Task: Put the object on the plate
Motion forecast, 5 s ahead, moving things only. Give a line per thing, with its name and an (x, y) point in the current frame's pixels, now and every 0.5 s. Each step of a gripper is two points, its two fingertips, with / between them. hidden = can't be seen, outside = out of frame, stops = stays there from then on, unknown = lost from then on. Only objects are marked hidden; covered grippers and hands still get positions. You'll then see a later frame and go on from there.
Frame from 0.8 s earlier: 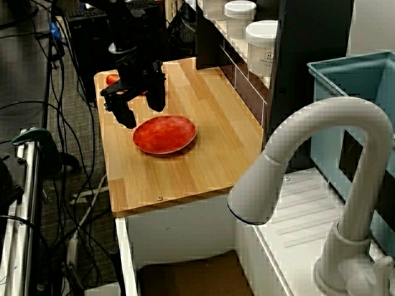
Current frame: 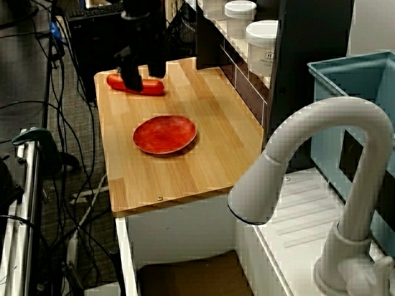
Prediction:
red toy sausage: (135, 86) (135, 86) (135, 86) (136, 86) (138, 82) (147, 73) (169, 88) (163, 115) (160, 124) (155, 130) (154, 131)
black robot gripper: (137, 89)/(159, 76) (127, 87)/(144, 73) (123, 89)/(137, 73) (128, 93)/(140, 79) (132, 91)/(143, 78) (140, 83)/(152, 70) (161, 101)/(175, 84) (155, 127)/(171, 110) (154, 135)/(170, 118) (151, 139)/(171, 120) (145, 127)/(166, 110)

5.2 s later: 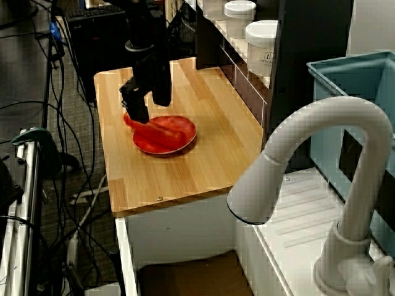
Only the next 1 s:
black robot gripper: (143, 121)/(164, 105) (142, 116)/(163, 100) (141, 111)/(161, 95)

